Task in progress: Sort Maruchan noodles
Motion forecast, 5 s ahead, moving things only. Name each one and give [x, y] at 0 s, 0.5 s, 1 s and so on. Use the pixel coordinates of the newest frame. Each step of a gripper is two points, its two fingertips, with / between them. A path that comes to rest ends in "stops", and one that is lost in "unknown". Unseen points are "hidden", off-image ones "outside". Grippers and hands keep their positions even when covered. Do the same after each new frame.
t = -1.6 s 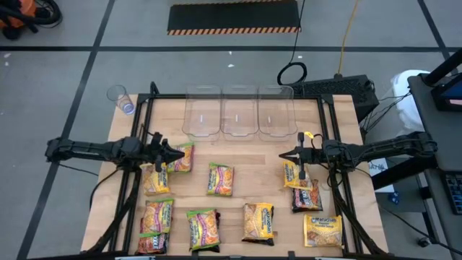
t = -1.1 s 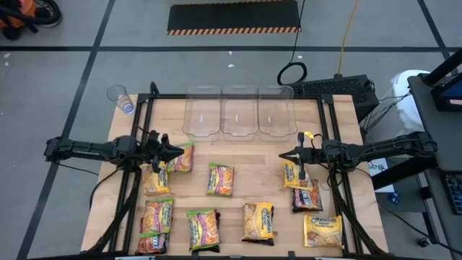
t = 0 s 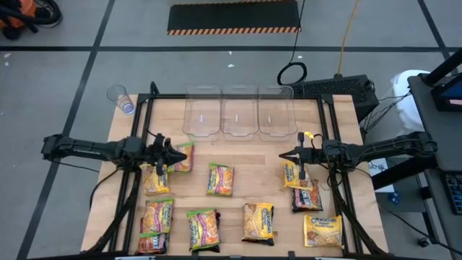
robot's left gripper: [188, 157]/[188, 159] [188, 158]/[188, 160] [187, 159]/[187, 161] [180, 158]/[180, 160] [183, 173]/[182, 175] [193, 178]/[192, 180] [187, 197]/[187, 199] [186, 203]/[185, 204] [188, 209]/[188, 210] stops

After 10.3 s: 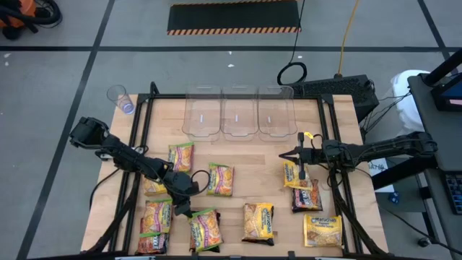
green and pink noodle packet: [206, 230] [205, 230] [205, 230] [208, 227] [209, 225] [210, 225] [210, 225] [211, 224] [211, 223] [212, 222] [214, 220]
robot's left gripper: [191, 217]/[191, 218] [189, 219]/[189, 220] [189, 219]/[189, 220] [196, 213]/[196, 213] [197, 212]/[197, 212] [198, 212]/[198, 212] [198, 212]/[198, 212] [199, 209]/[199, 209] [200, 209]/[200, 209] stops
robot's right gripper: [279, 157]/[279, 157] [279, 157]/[279, 157] [279, 157]/[279, 157] [279, 157]/[279, 157] [279, 157]/[279, 157] [279, 155]/[279, 155] [279, 156]/[279, 154] [277, 156]/[277, 154] [260, 165]/[260, 162] [245, 183]/[245, 180] [242, 188]/[241, 186]

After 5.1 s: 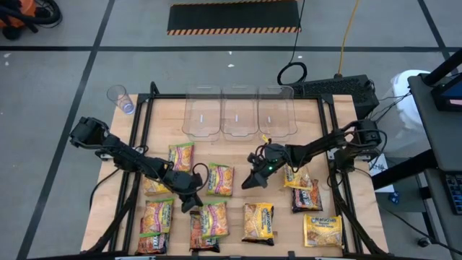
robot's right gripper: [241, 188]/[241, 186] [235, 187]/[235, 185] [236, 189]/[237, 187] [233, 192]/[233, 191] [228, 201]/[227, 199] [228, 202]/[228, 200] [228, 201]/[228, 199] [228, 201]/[228, 198] [221, 204]/[221, 202] [225, 209]/[224, 207] [225, 207]/[225, 207]

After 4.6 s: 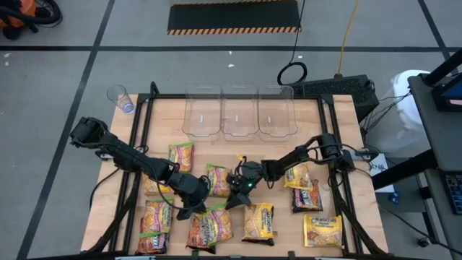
green and pink noodle packet: [218, 223] [219, 221] [221, 217] [224, 208] [223, 197] [225, 184] [227, 172] [228, 158] [227, 145] [227, 127] [225, 116]
robot's left gripper: [205, 212]/[205, 212] [206, 211]/[206, 211] [212, 207]/[212, 207] [217, 202]/[217, 202] [220, 190]/[220, 190] [221, 181]/[221, 181] [226, 166]/[226, 166] [230, 148]/[230, 148] [228, 133]/[228, 133] [226, 118]/[226, 118] [223, 107]/[223, 107]
robot's right gripper: [225, 209]/[224, 207] [225, 207]/[225, 207] [223, 199]/[223, 199] [225, 194]/[225, 194] [227, 187]/[227, 187] [227, 175]/[227, 175] [226, 160]/[226, 160] [229, 148]/[229, 148] [230, 139]/[230, 139] [234, 130]/[234, 130] [236, 125]/[236, 125]

